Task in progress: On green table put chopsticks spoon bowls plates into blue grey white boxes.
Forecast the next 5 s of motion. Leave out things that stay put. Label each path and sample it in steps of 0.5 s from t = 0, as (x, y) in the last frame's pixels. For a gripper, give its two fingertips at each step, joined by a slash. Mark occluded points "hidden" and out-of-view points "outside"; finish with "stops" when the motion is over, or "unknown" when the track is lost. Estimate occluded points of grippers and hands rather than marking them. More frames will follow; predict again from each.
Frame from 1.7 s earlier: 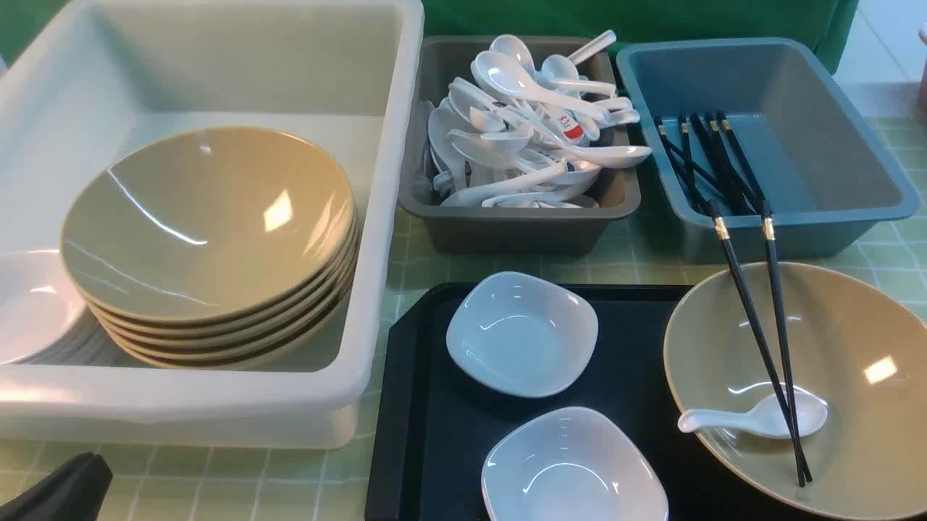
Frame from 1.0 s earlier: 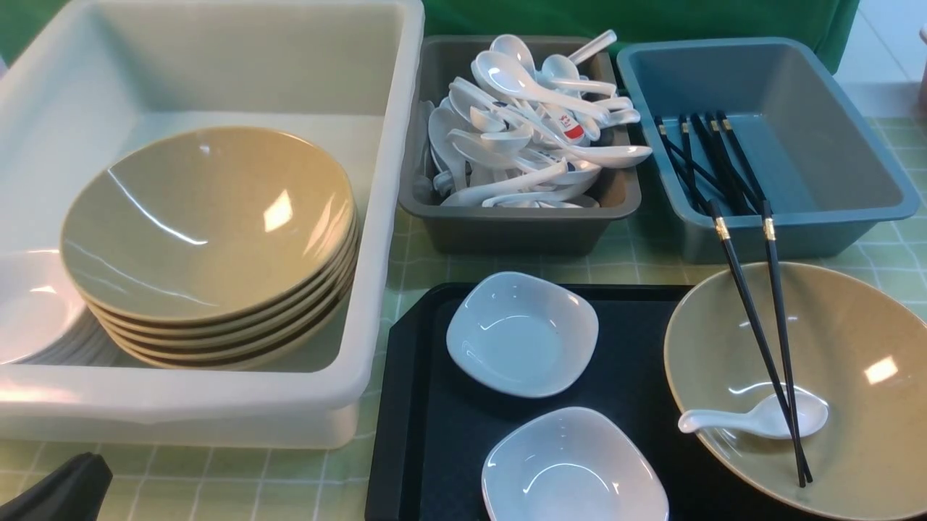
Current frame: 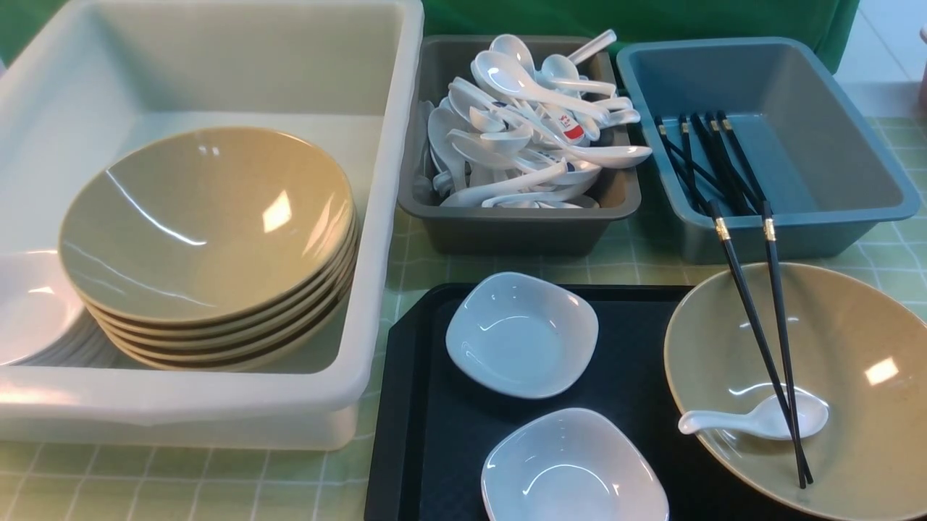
black chopstick with gold band: (760, 342) (760, 342) (760, 342) (760, 342) (768, 341) (787, 291) (779, 240) (750, 211) (720, 181) (708, 169) (708, 169)
black chopstick with gold band: (784, 344) (784, 344) (784, 344) (784, 344) (785, 344) (800, 298) (794, 247) (768, 215) (742, 184) (731, 171) (731, 171)
robot's left gripper: outside outside (175, 188)/(175, 188) (388, 317)/(388, 317) (394, 314)/(394, 314) (396, 314)/(396, 314) (394, 268)/(394, 268) (436, 258)/(436, 258) (438, 259)/(438, 259) (444, 306)/(445, 306) (500, 292)/(500, 292)
robot's right gripper: outside outside outside (779, 326)/(831, 322) (743, 281)/(797, 278) (760, 267)/(774, 266) (784, 7)/(798, 8) (729, 68)/(739, 71) (719, 94)/(753, 104) outside (814, 317)/(837, 254)

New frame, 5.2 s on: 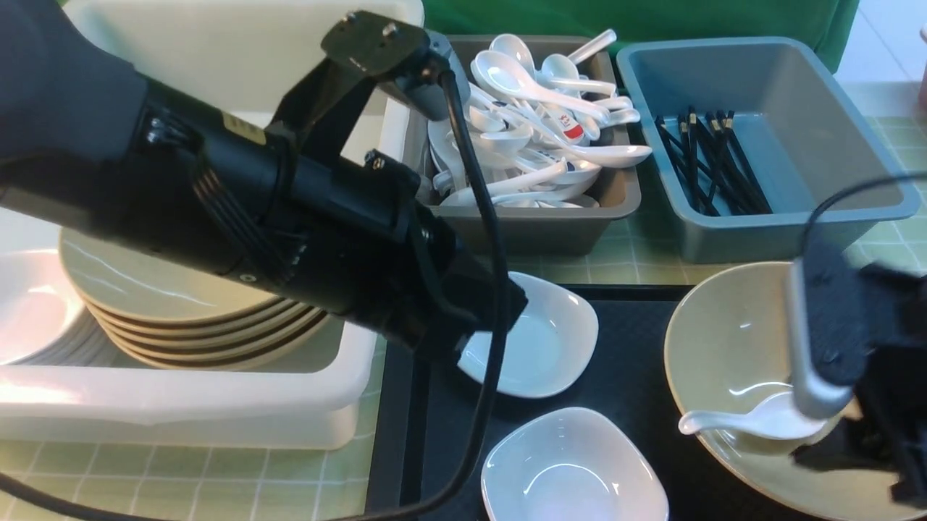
white soup spoon: (756, 417) (750, 414) (745, 410) (698, 340) (623, 226) (548, 112) (547, 104) (565, 122) (575, 133) stops
large tan bowl: (814, 391) (814, 391) (814, 391) (814, 391) (814, 391) (814, 391) (814, 391) (814, 391) (814, 391) (814, 391) (793, 409)
robot's left gripper: (508, 308)/(508, 308) (516, 332)/(516, 333) (516, 333)/(517, 334) (516, 333)/(516, 334) (502, 315)/(503, 315) (445, 244)/(446, 244) (444, 257)/(445, 257) (493, 327)/(494, 327) (580, 345)/(588, 348) (649, 342)/(701, 347) (678, 359)/(680, 359)
robot's right gripper: (797, 426)/(798, 360) (699, 393)/(691, 337) (718, 399)/(710, 355) (710, 399)/(707, 385) (632, 124)/(638, 116) outside outside outside (917, 301)/(920, 298) outside outside

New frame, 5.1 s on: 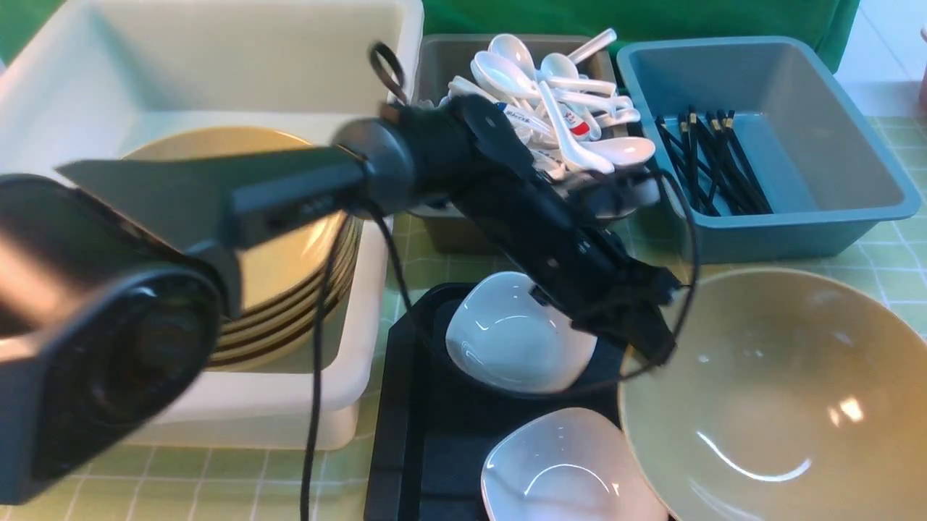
large tan bowl: (788, 414) (480, 255) (230, 134) (217, 170) (203, 206) (200, 213) stops
small white dish: (521, 334) (521, 334) (521, 334) (521, 334) (521, 334) (521, 334) (517, 334) (507, 333) stops
robot's left gripper: (666, 353)/(667, 353) (445, 114)/(447, 114) (57, 187)/(59, 186) (79, 242)/(81, 240) (26, 251)/(77, 227) (85, 154)/(162, 160) (383, 315)/(422, 353) (390, 317)/(419, 344) (389, 330)/(416, 354) (388, 334)/(416, 359) (386, 342)/(414, 368)
robot's right gripper: outside (847, 142)/(853, 133) (639, 150)/(646, 138) (615, 134)/(624, 121) (615, 155)/(625, 141) (687, 177)/(703, 171) (614, 307)/(648, 311) (599, 315)/(620, 321) (606, 275)/(628, 280) (578, 300)/(606, 309) (571, 316)/(590, 322)

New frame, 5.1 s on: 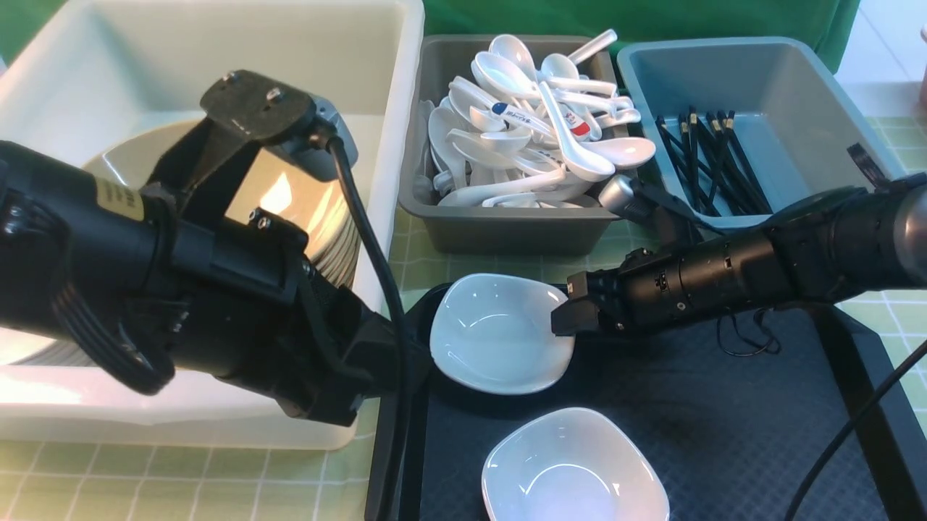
small white dish: (503, 333) (602, 376) (702, 418) (733, 433) (740, 437) (743, 439) (738, 435) (559, 244) (189, 155) (1, 243) (3, 287)
robot's left gripper: (386, 342)/(414, 368) (386, 345)/(414, 369) (393, 328)/(422, 351) (400, 290)/(430, 311) (490, 350)/(517, 362) (655, 388)/(699, 409) (692, 426)/(700, 430) (581, 178)/(582, 178) outside outside outside
robot's right gripper: (574, 317)/(587, 320) (684, 273)/(688, 274) (828, 393)/(833, 396) (824, 415)/(855, 424) (840, 322)/(890, 308) outside outside (856, 232)/(911, 182) (699, 82)/(702, 78) (511, 167)/(512, 163) (506, 108)/(509, 104)

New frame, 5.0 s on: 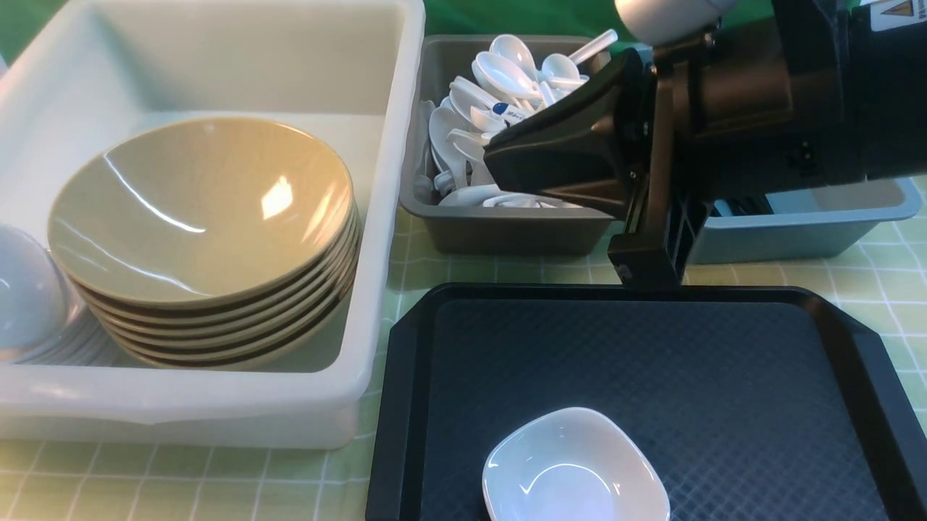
small white dish: (574, 480) (574, 480) (574, 480) (574, 480) (576, 486) (565, 448) (396, 202) (9, 162) (1, 227) (3, 256) (6, 277)
robot's left gripper: outside outside (225, 136)/(285, 130) (521, 387)/(565, 430) (512, 437)/(551, 475) (544, 469)/(545, 470) (292, 104)/(294, 104) outside outside outside outside
robot's right gripper: (506, 108)/(509, 103) (515, 127)/(519, 122) (705, 106)/(711, 100) (796, 137)/(804, 122) (799, 165)/(808, 147) (800, 167)/(810, 146) (727, 142)/(733, 115) (609, 141)/(609, 138) (584, 176)/(584, 172) (587, 188)/(587, 182) (590, 203)/(590, 196)

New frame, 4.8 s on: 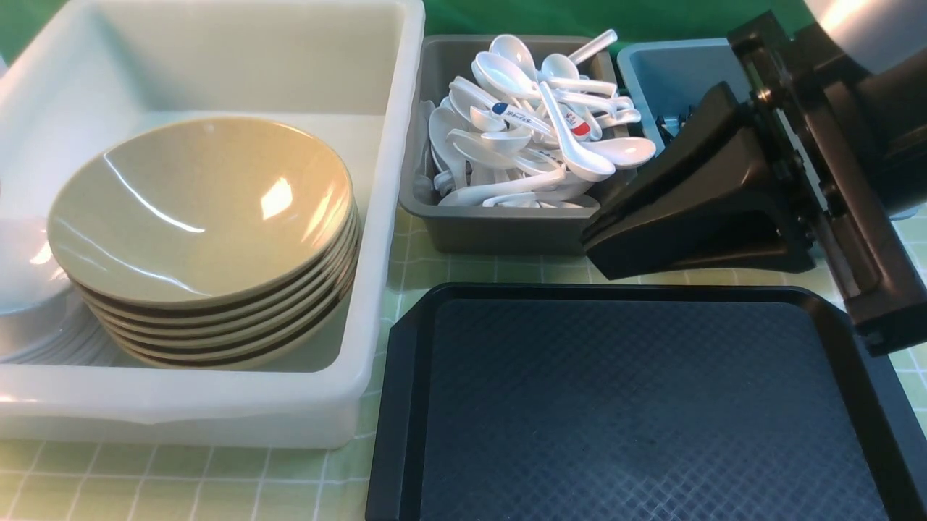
small white dish: (4, 266) (9, 292) stops
robot's left gripper: outside outside (243, 134)/(252, 131) (183, 501)/(183, 501) outside (74, 447)/(75, 447) (86, 475)/(86, 475) stops
robot's right gripper: (588, 194)/(588, 186) (620, 160)/(623, 154) outside outside outside outside outside outside outside outside outside

